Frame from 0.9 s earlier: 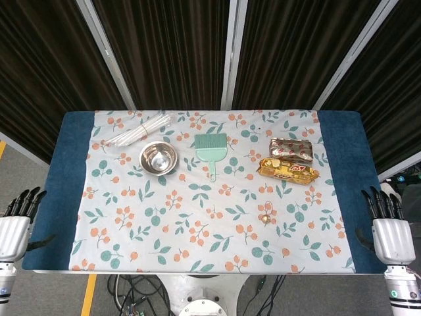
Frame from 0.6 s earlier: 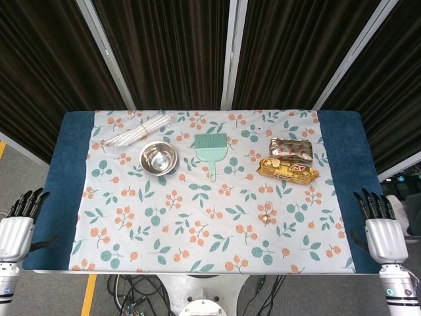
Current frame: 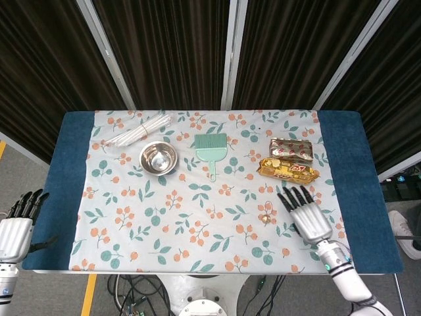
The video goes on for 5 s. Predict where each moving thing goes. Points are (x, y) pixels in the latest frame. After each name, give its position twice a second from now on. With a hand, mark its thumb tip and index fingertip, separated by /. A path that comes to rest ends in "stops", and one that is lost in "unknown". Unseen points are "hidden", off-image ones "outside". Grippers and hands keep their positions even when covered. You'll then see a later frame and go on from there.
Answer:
right robot hand: (292, 223)/(278, 194) (272, 216)/(257, 195) (264, 211)/(255, 203) (264, 210)/(258, 205) (264, 210)/(260, 207) (264, 210)/(261, 208) (264, 210)/(261, 208) (264, 210)/(261, 208) (263, 210)/(260, 209) (263, 209)/(260, 208) (266, 202)/(262, 200)

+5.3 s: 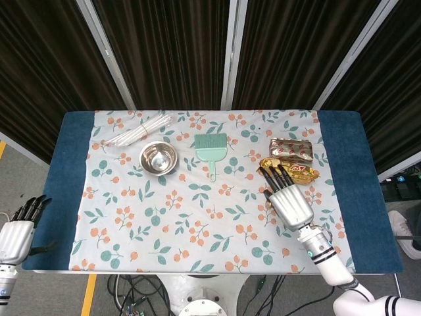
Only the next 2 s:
right robot hand: (268, 196)/(265, 193) (279, 191)/(276, 188) (274, 201)/(271, 198) (273, 204)/(270, 201) (274, 205)/(271, 202)

